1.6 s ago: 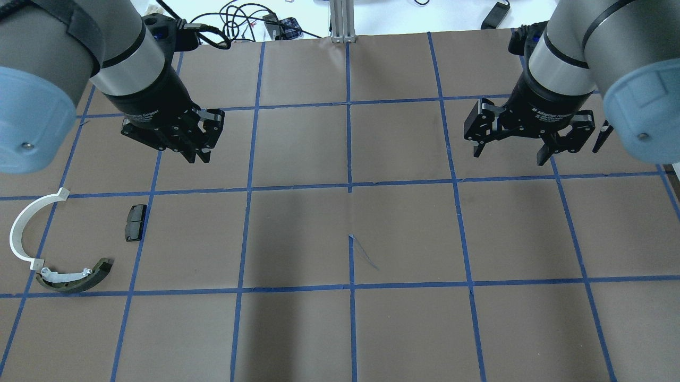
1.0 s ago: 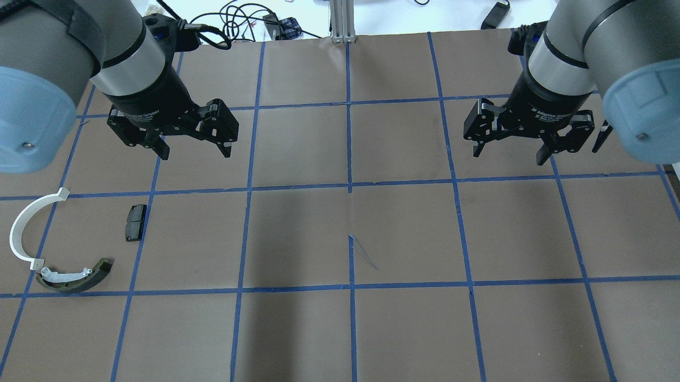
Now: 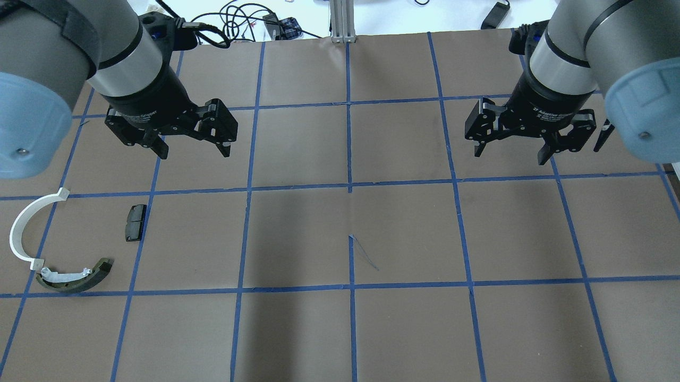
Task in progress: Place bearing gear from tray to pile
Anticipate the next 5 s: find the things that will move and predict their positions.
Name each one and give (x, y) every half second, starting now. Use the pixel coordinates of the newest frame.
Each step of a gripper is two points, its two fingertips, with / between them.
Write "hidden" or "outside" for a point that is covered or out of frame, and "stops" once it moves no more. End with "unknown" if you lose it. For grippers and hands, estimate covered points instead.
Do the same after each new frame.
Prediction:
robot's right gripper: (478, 152)/(537, 160) (480, 153)/(538, 161) (488, 150)/(546, 158) (554, 143)/(610, 147) (627, 149)/(679, 148) outside outside outside outside outside outside

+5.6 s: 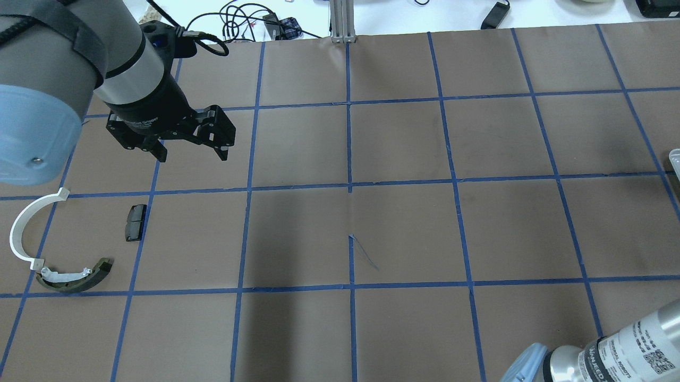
small black bearing gear: hidden hidden (540, 136) (448, 145) (400, 177) (353, 209) (343, 217) (342, 218) (342, 218) hidden hidden
robot's left gripper: (168, 158)/(224, 156) (169, 157)/(225, 156) (170, 156)/(225, 154) (170, 148)/(226, 146) (186, 170)/(237, 168) (197, 187)/(245, 185) (208, 207)/(252, 205) (218, 229)/(260, 227) (247, 244)/(287, 247) (290, 232)/(328, 239) (308, 221)/(345, 225)
robot's right gripper: outside outside (565, 137)/(578, 138) (439, 146)/(450, 149) (360, 179)/(369, 183) (340, 214)/(350, 218) (337, 199)/(366, 208) (420, 151)/(461, 160) (543, 143)/(587, 145) (651, 159)/outside outside

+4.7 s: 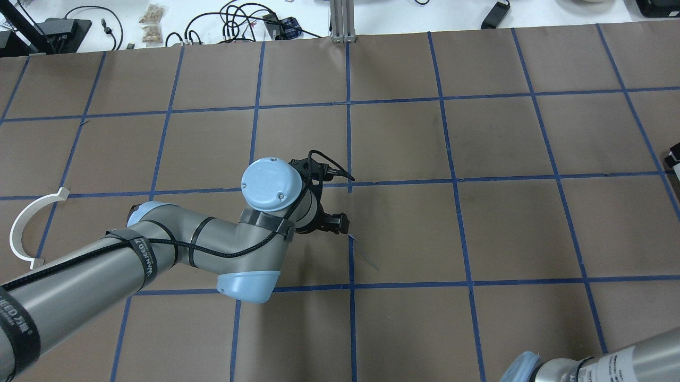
small black bearing gear: hidden hidden hidden hidden hidden hidden (288, 179) (213, 178) (125, 195) (105, 206) (105, 215)
small black bearing gear: hidden hidden hidden hidden hidden hidden hidden hidden (610, 132) (512, 150) (382, 174)
robot's left gripper: (299, 224)/(336, 230) (311, 223)/(348, 226) (319, 221)/(354, 225) (328, 215)/(360, 219) (337, 220)/(353, 222) (330, 206)/(339, 208) (306, 185)/(314, 186) (210, 174)/(218, 175) (112, 191)/(120, 193) (95, 204)/(103, 206) (85, 195)/(117, 203)
robot's right gripper: (674, 161)/outside outside outside outside outside outside outside outside (636, 133)/(646, 133) (494, 147)/(505, 148) (373, 171)/(383, 174)

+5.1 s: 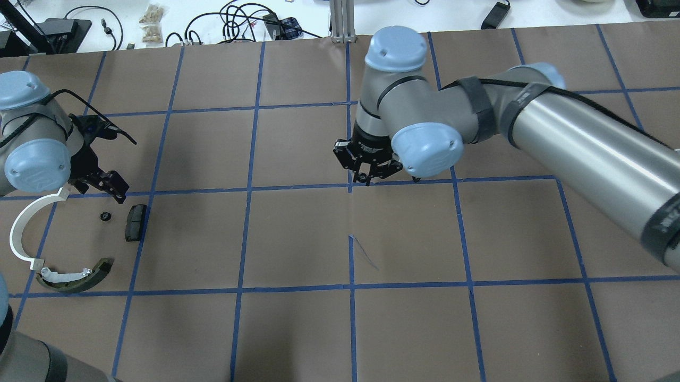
small black bearing gear: (361, 178) (340, 202) (338, 211) (337, 215) (337, 215) (337, 215) (337, 215) (332, 199) (276, 185) (186, 180) (124, 183)
robot's left gripper: (87, 192)/(121, 201) (128, 183)/(163, 188) (197, 184)/(233, 181) (260, 194)/(296, 188) (316, 207)/(354, 200) (325, 217)/(359, 212) (327, 219)/(349, 216) (331, 207)/(341, 206) (282, 171)/(293, 171) (185, 171)/(196, 172) (103, 187)/(113, 190)
robot's right gripper: (360, 178)/(370, 180) (336, 211)/(346, 214) (334, 198)/(355, 203) (380, 140)/(423, 151) (468, 138)/(522, 144) (489, 150)/(549, 153) (487, 154)/(546, 156) (488, 154)/(547, 156) (491, 155)/(551, 158) (486, 156)/(546, 159) (483, 156)/(543, 157)

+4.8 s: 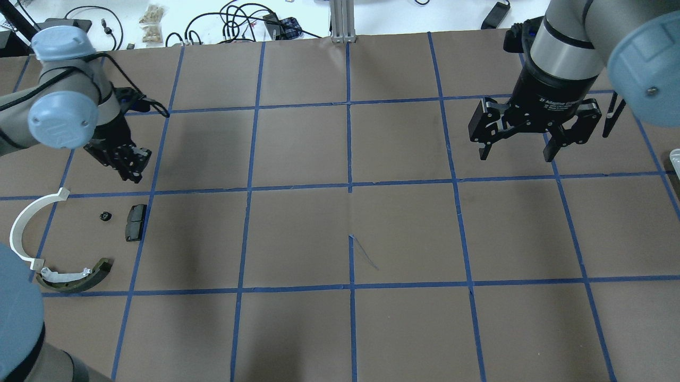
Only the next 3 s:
small black bearing gear: (131, 176) (113, 194) (97, 210) stops
robot's left gripper: (131, 178)/(141, 180) (89, 204)/(98, 207) (81, 206)/(97, 211) (54, 178)/(87, 189) (81, 144)/(122, 145) (146, 125)/(199, 118) (165, 136)/(221, 132)

